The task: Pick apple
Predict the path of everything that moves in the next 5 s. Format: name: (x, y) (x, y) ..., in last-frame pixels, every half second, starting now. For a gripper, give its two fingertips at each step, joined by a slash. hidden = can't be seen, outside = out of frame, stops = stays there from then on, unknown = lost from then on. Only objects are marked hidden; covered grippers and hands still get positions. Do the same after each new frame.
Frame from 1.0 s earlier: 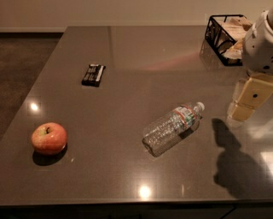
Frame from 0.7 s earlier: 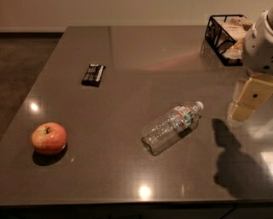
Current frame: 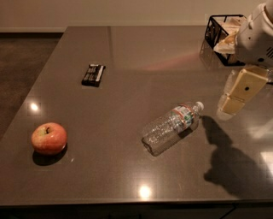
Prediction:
red apple: (49, 139) (49, 139) (49, 139) (49, 139) (49, 139) (49, 139) (49, 139) (49, 139) (49, 139) (50, 136) (53, 122)
robot gripper: (222, 117)/(214, 49) (184, 114)/(177, 47) (138, 118)/(133, 50) (103, 128)/(100, 59) (71, 139)/(69, 70) (54, 153)/(53, 89) (52, 166)/(52, 105) (56, 169)/(55, 115) (58, 168)/(57, 123) (59, 157)/(58, 130) (61, 143)/(61, 117)

